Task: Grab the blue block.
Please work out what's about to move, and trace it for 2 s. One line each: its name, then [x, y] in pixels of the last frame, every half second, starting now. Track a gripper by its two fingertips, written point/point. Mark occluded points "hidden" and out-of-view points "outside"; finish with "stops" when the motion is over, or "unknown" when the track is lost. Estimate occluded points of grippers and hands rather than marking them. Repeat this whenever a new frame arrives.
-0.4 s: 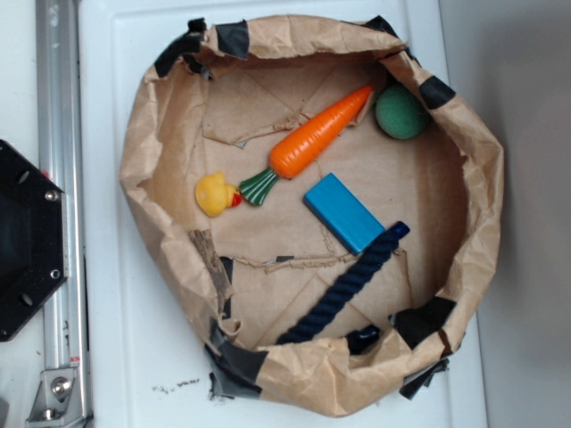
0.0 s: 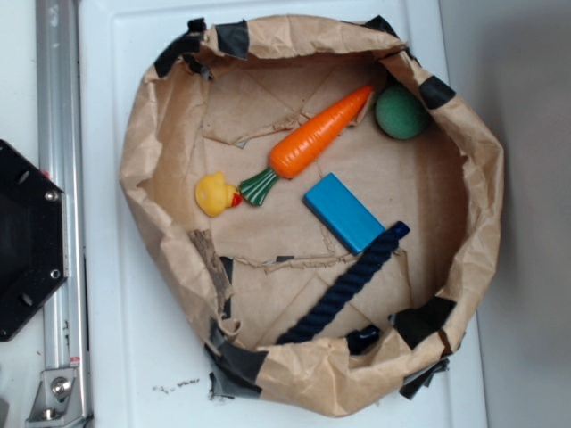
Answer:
blue block: [344, 214] [344, 214] [344, 214] [344, 214] [340, 198]
robot's right gripper: outside [237, 132]/[227, 250] [353, 151]/[323, 238] [357, 182]/[319, 246] [355, 170]/[330, 227]

